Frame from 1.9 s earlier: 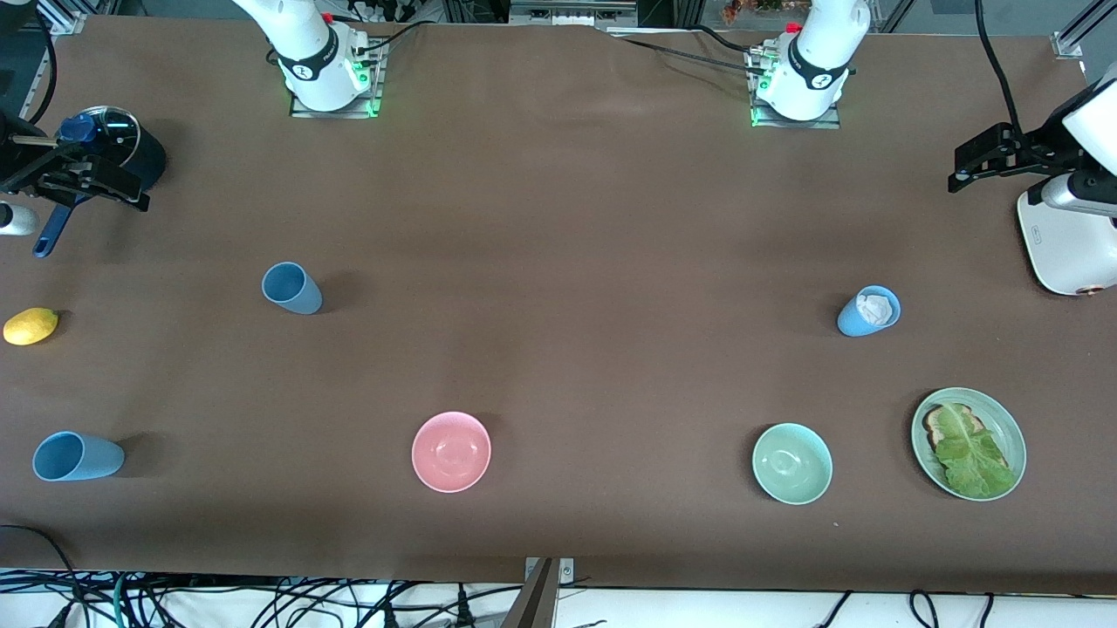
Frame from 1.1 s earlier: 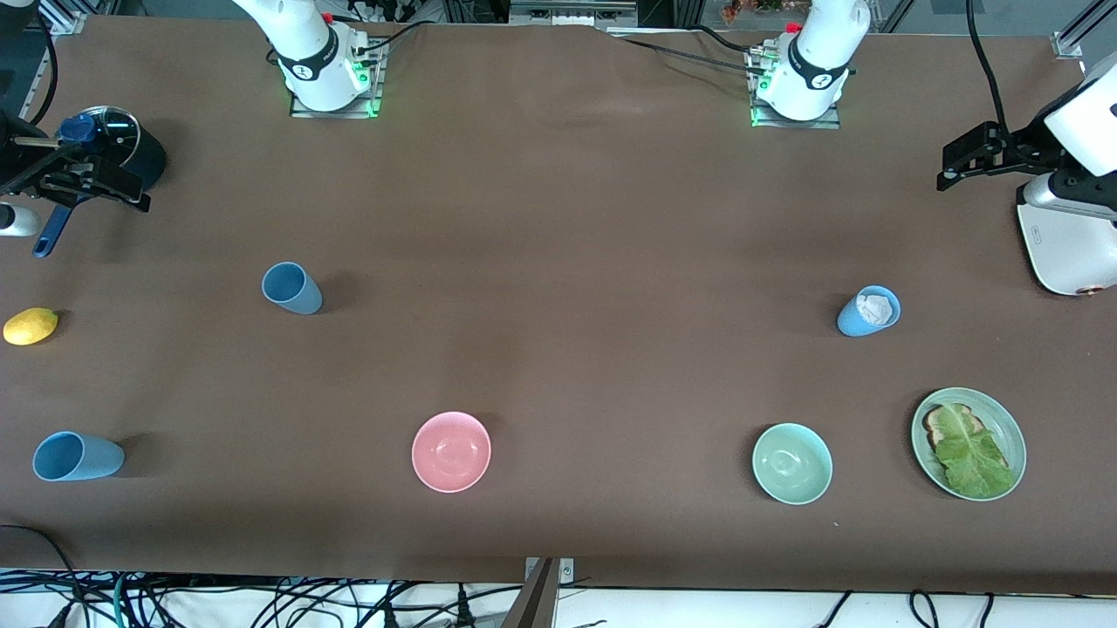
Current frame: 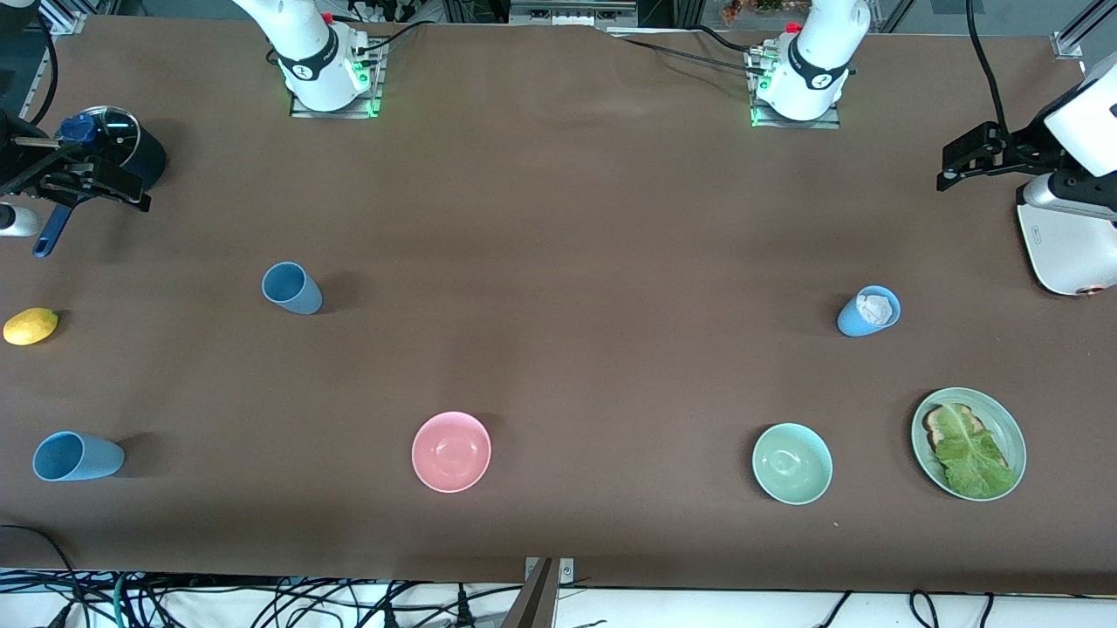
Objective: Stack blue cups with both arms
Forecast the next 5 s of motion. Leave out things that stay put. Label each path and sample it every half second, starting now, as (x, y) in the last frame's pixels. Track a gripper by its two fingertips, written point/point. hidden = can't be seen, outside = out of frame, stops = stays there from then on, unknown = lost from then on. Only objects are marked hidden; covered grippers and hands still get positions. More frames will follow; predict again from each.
robot's left gripper: (942, 183)/(1015, 196) (942, 183)/(1015, 196) (942, 183)/(1015, 196) (942, 184)/(1016, 197) (932, 203)/(1002, 215) (900, 282)/(961, 292) (904, 334)/(958, 340) (895, 339)/(946, 348) (878, 314)/(929, 323) stops

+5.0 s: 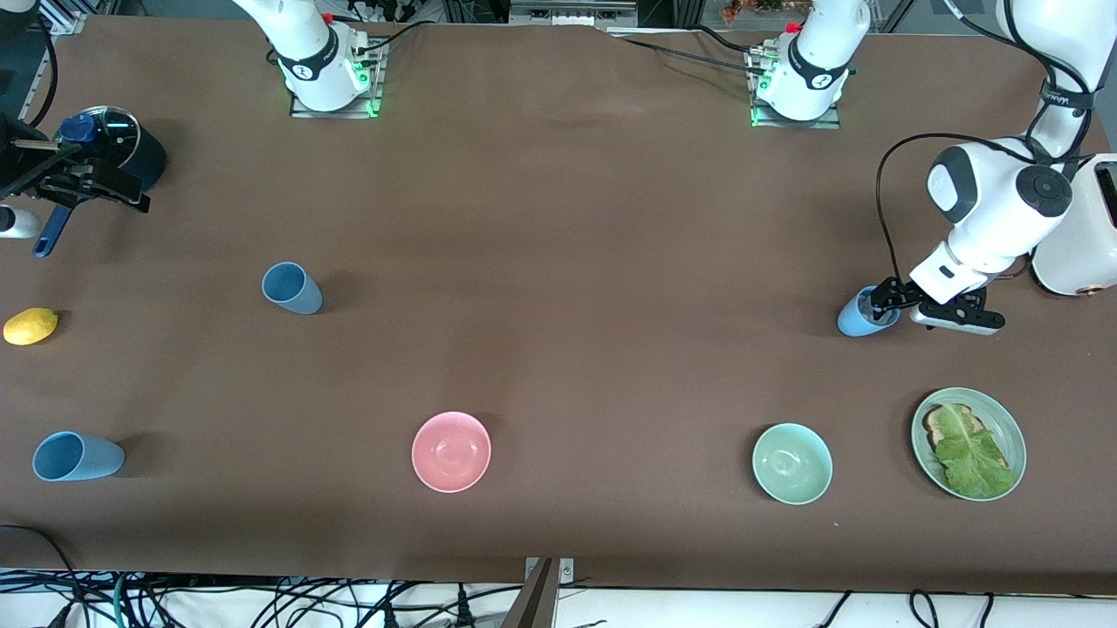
blue cup with white paper inside: (867, 312) (869, 319) (874, 319) (874, 304) (785, 281) (671, 265) (585, 267) (552, 281) (533, 294) (535, 304) (538, 314)
robot's left gripper: (878, 317)/(927, 326) (886, 326)/(904, 330) (895, 327)/(898, 327) (901, 309)/(904, 310) (825, 282)/(829, 282) (680, 256)/(684, 255) (593, 251)/(596, 250) (548, 264)/(551, 262) (552, 288)/(555, 286) (552, 299)/(555, 297) (551, 309)/(559, 304)

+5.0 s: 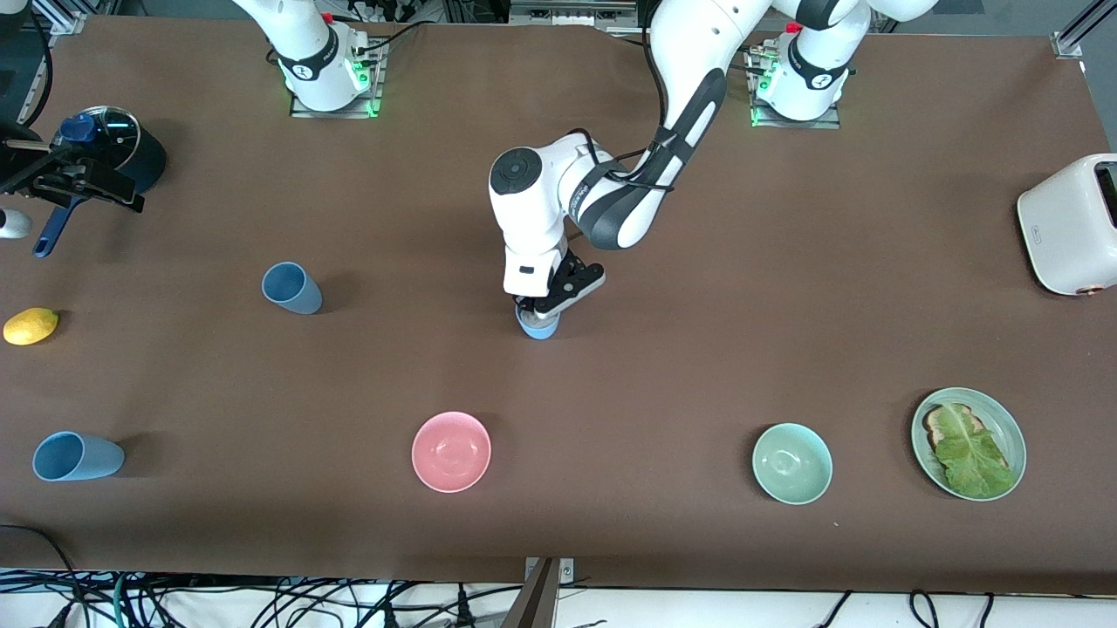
empty blue cup: (291, 288) (291, 288) (291, 288) (291, 288) (291, 288) (291, 288) (289, 288) (284, 289) (286, 278) (366, 267) (477, 288)
robot's left gripper: (551, 309)/(559, 304) (530, 317)/(571, 296) (547, 292)/(596, 276) (710, 306)/(775, 309) (921, 331)/(991, 349) (976, 310)/(1053, 323) (996, 283)/(1076, 294) (1020, 223)/(1111, 236) (1007, 208)/(1091, 214) (1021, 191)/(1106, 197) (1008, 192)/(1089, 199)
robot's right gripper: (72, 202)/(138, 206) (72, 202)/(138, 206) (83, 199)/(147, 204) (147, 229)/(203, 233) (201, 265)/(251, 267) (233, 284)/(278, 285) (260, 291)/(273, 292) (263, 296)/(266, 296) (242, 278)/(245, 278) (344, 264)/(347, 265) (458, 279)/(461, 280)

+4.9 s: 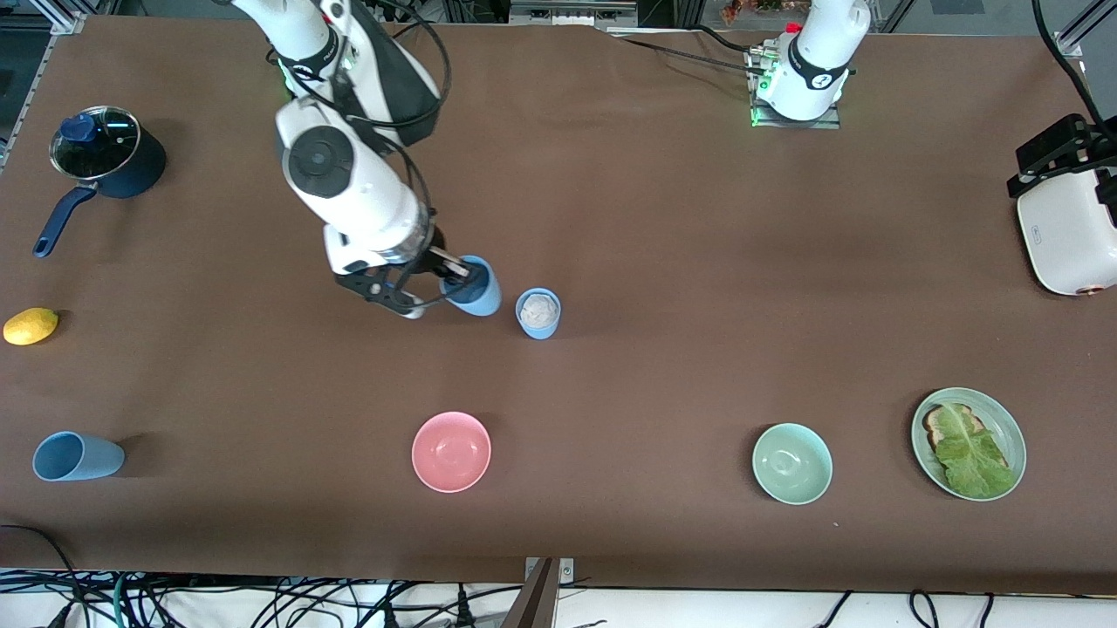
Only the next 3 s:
empty blue cup: (471, 286) (524, 299) (532, 303) stops
robot's left gripper: (1013, 190)/(1095, 196) (985, 207)/(1060, 214) (966, 211)/(1039, 219) (958, 212)/(1029, 221) (958, 210)/(1028, 218) (957, 210)/(1027, 218) (942, 206)/(1013, 216)
robot's right gripper: (447, 278)/(450, 279) (506, 291)/(509, 292) (507, 292)/(511, 294) (489, 289)/(523, 306) (404, 281)/(457, 296) (253, 269)/(316, 272) (152, 263)/(216, 267)

